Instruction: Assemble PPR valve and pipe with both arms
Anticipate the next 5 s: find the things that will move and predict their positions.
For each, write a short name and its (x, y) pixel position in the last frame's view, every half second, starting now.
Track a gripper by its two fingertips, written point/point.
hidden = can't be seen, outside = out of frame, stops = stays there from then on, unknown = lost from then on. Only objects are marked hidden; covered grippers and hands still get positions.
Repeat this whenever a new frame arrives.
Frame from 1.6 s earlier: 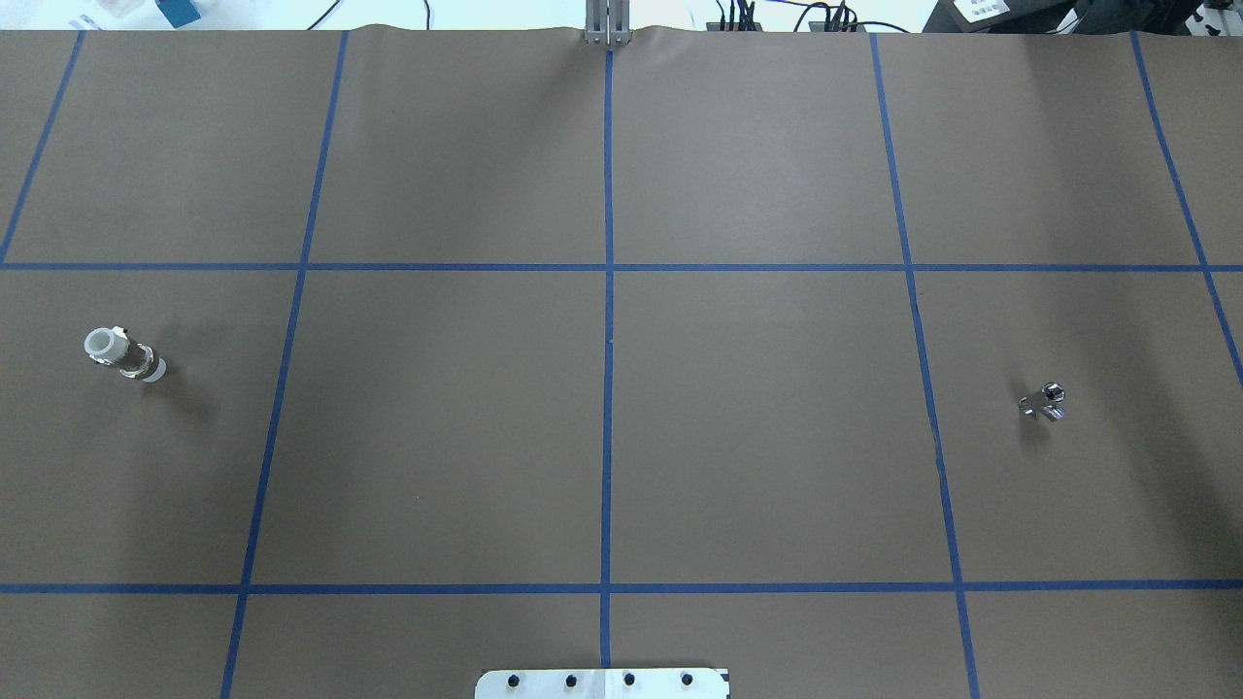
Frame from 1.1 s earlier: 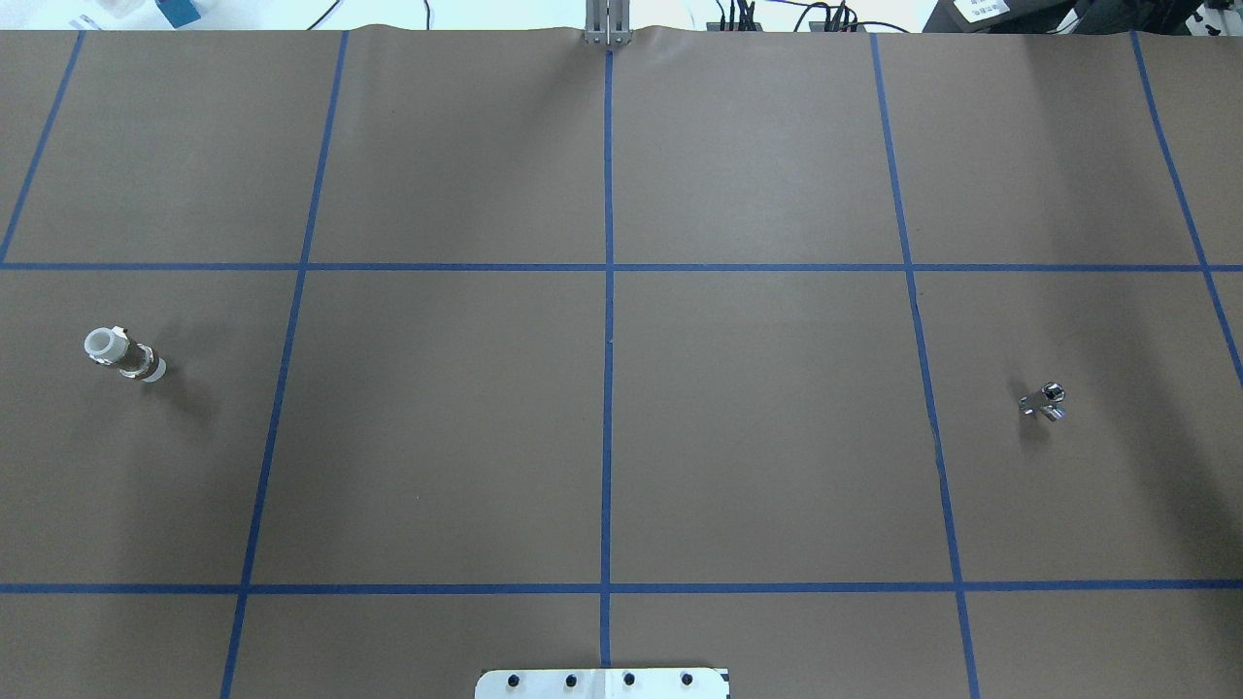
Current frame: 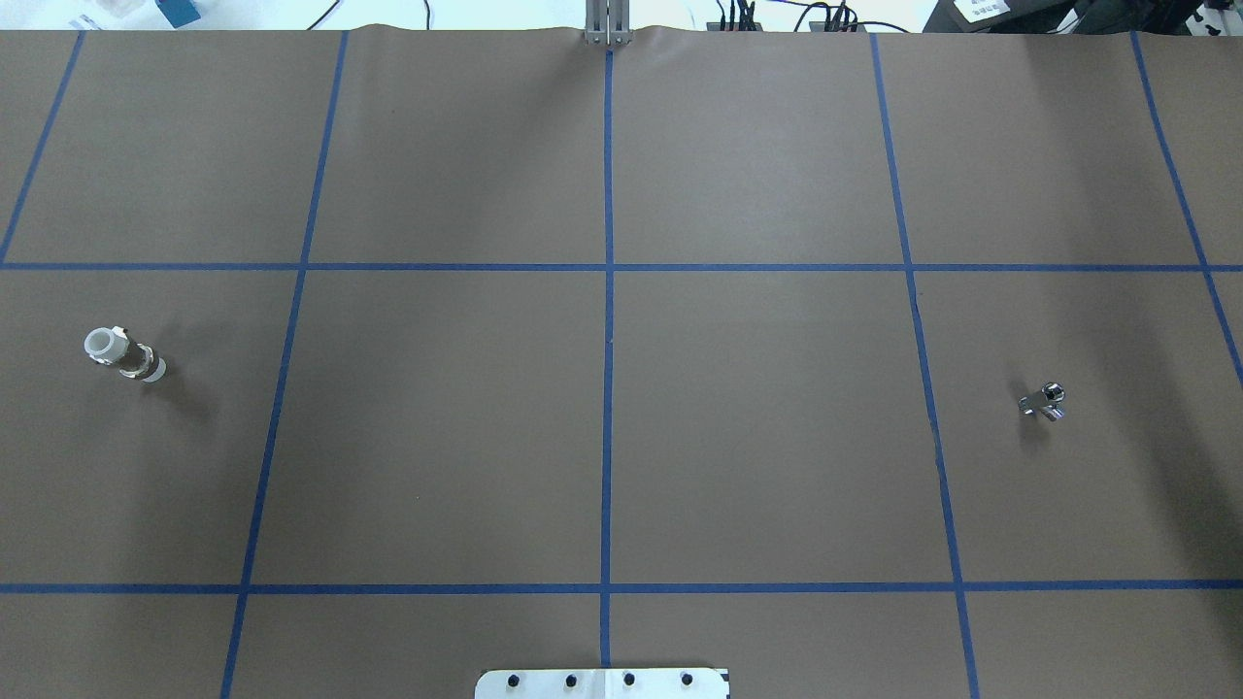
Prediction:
white PPR valve: (126, 355) (126, 355) (126, 355) (126, 355) (126, 355) (126, 355) (126, 355) (126, 355) (128, 355) (158, 346) (302, 284)
robot's left gripper: outside outside outside/(39, 297) (3, 314)/(81, 322) (36, 330)/(112, 338) (61, 329)/(135, 338) (75, 329)/(139, 337) (81, 333)/(136, 340) (97, 339)/(127, 341) (128, 327)/(156, 329) (265, 256)/(295, 256)
robot's right gripper: outside outside outside outside outside outside (1237, 287)/outside (1231, 291)/outside (1228, 294)/outside (1223, 295)/outside (1219, 291)/outside

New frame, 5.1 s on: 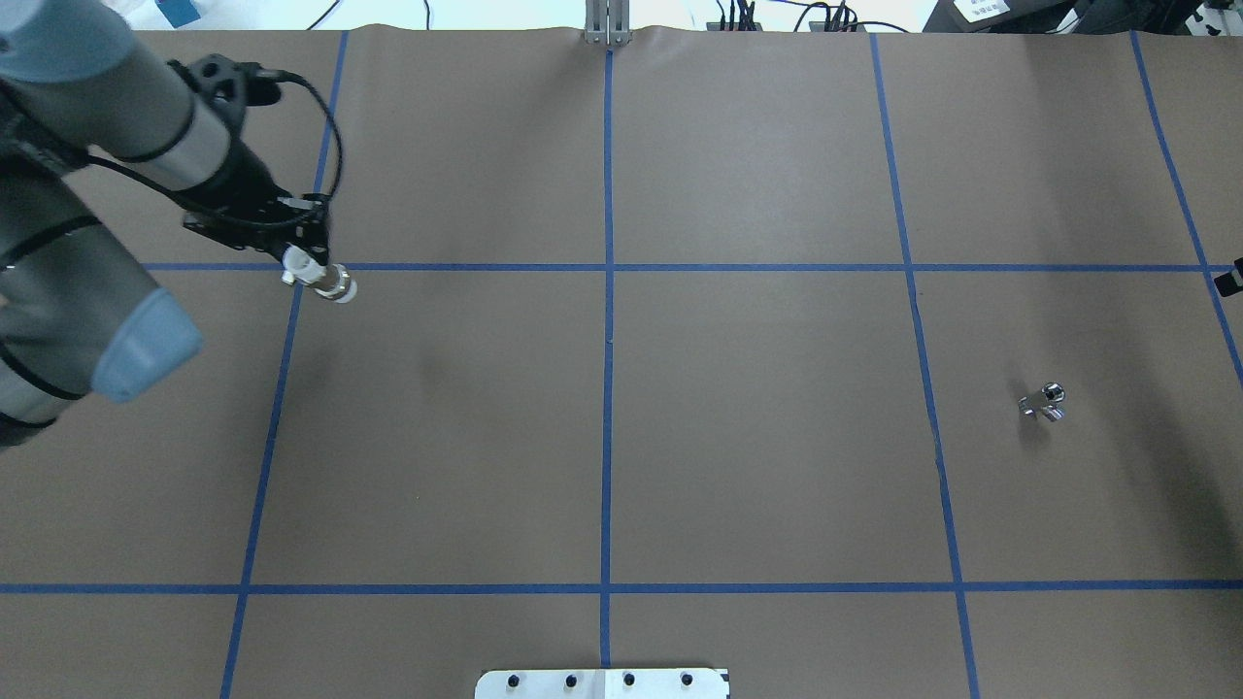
white PPR valve: (320, 276) (508, 256) (583, 257) (593, 270) (602, 282) stops
robot's left gripper: (295, 256)/(325, 256) (515, 245)/(545, 244) (573, 243)/(602, 243) (582, 258)/(610, 258) (590, 271)/(618, 270) (590, 276)/(618, 275) (577, 274)/(633, 272) (545, 249)/(612, 245) (406, 281)/(478, 284) (392, 286)/(464, 290) (390, 288)/(463, 292)
robot's right gripper: (1218, 291)/outside (1214, 289)/outside (1213, 290)/outside (1212, 291)/outside (1211, 292)/outside (1211, 293)/outside (1211, 293)/outside (1165, 278)/(1232, 269) (1061, 324)/(1125, 315) (1020, 397)/(1083, 381) (1012, 410)/(1069, 391)

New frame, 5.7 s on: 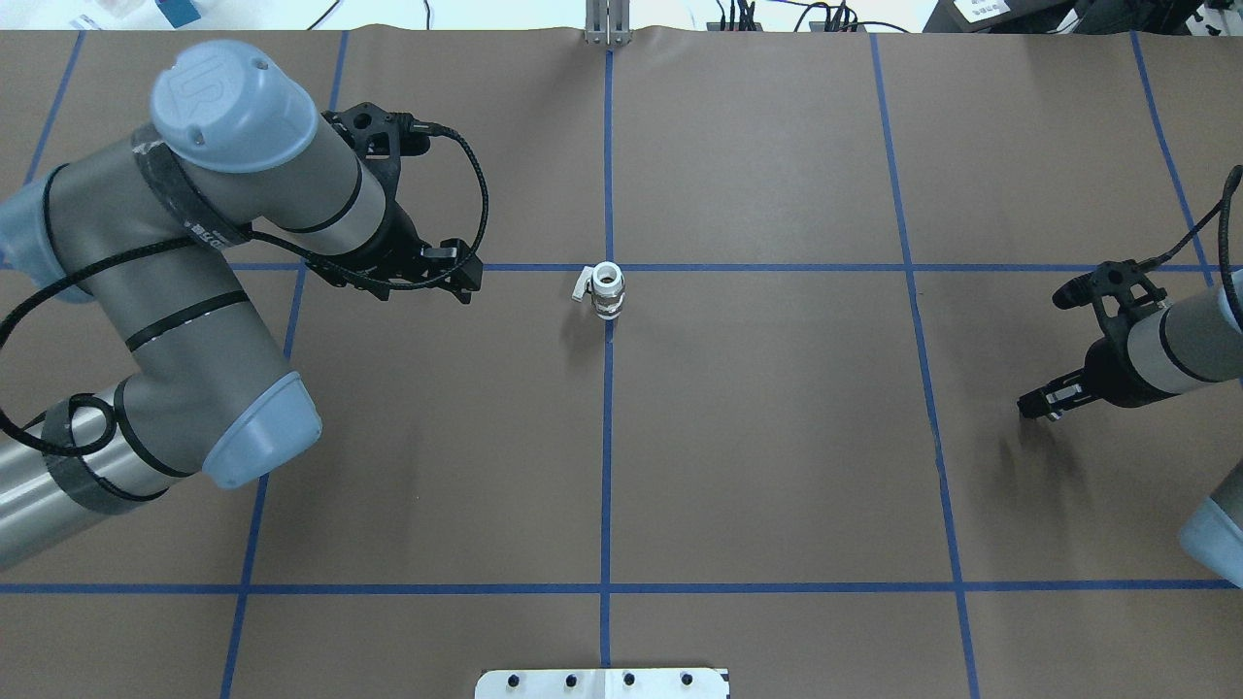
chrome pipe fitting: (1045, 402) (1041, 396) (949, 362) (806, 310) (669, 262) (623, 247) (604, 249) stops
robot's left gripper: (389, 290)/(464, 294) (390, 292)/(465, 295) (372, 296)/(447, 300) (271, 323)/(348, 336) (176, 315)/(256, 331) (158, 311)/(240, 327) stops
robot's right gripper: (1019, 411)/(1059, 396) (1031, 405)/(1050, 397) (998, 367)/(1017, 361) (824, 290)/(847, 290) (656, 260)/(679, 266) (602, 244)/(624, 250) (590, 253)/(613, 258) (593, 255)/(615, 261) stops

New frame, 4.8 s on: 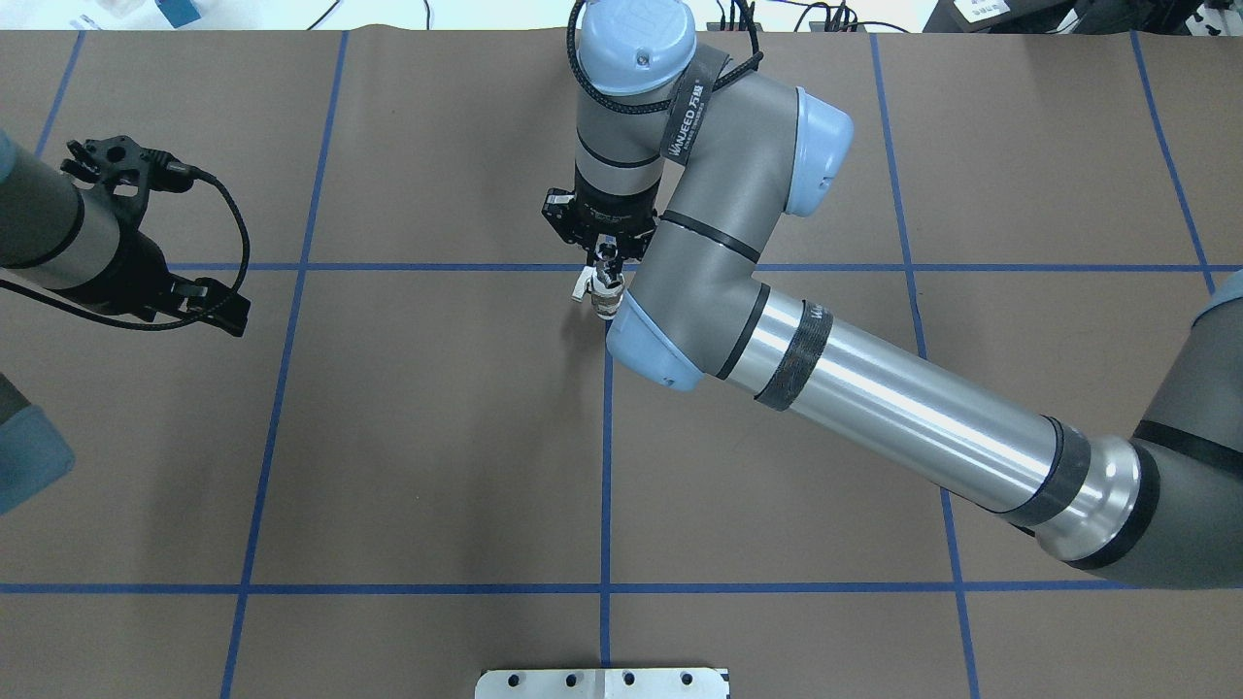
robot's right gripper: (593, 262)/(616, 268) (596, 262)/(618, 267) (597, 261)/(619, 266) (599, 264)/(621, 270) (598, 267)/(619, 272) (597, 267)/(619, 272) (593, 266)/(625, 273) (594, 266)/(626, 273) (590, 265)/(627, 273) (582, 258)/(631, 270) (639, 242)/(707, 261)

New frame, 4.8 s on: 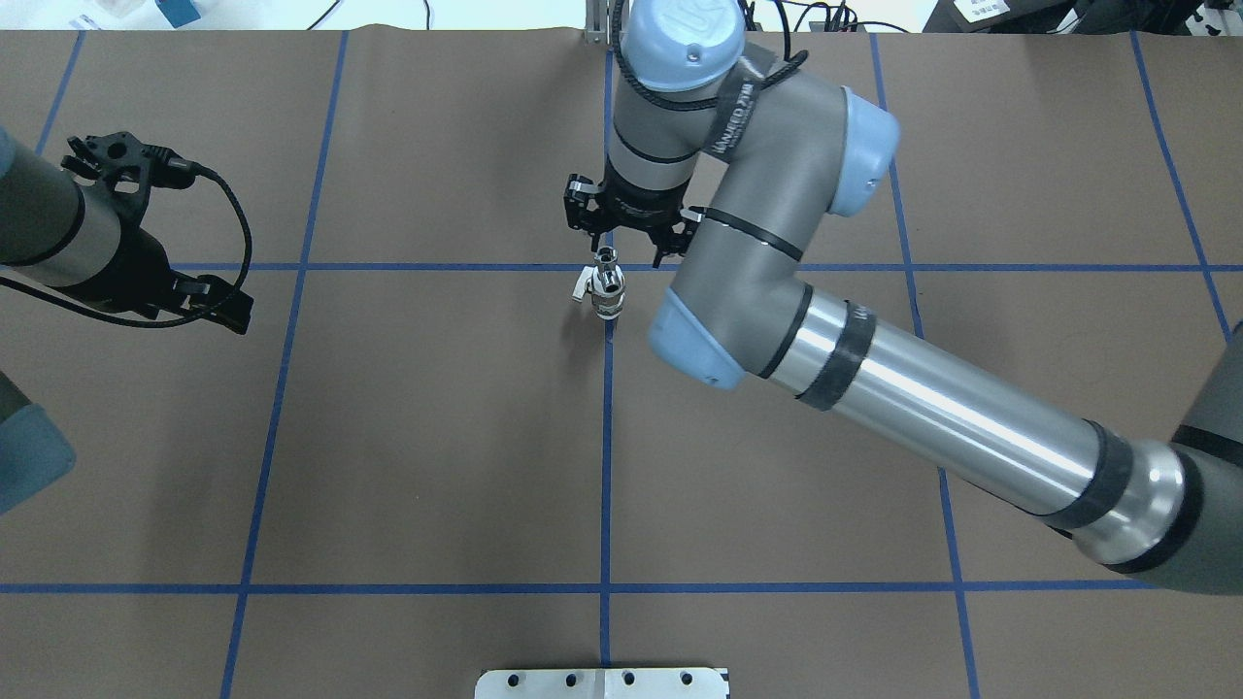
robot's left gripper: (160, 309)/(242, 324) (158, 308)/(240, 323) (116, 309)/(200, 325) outside/(63, 329) outside outside outside stops
robot's right gripper: (598, 249)/(651, 262) (731, 245)/(808, 261) (945, 246)/(1020, 241) (1126, 240)/(1200, 227) outside outside stops

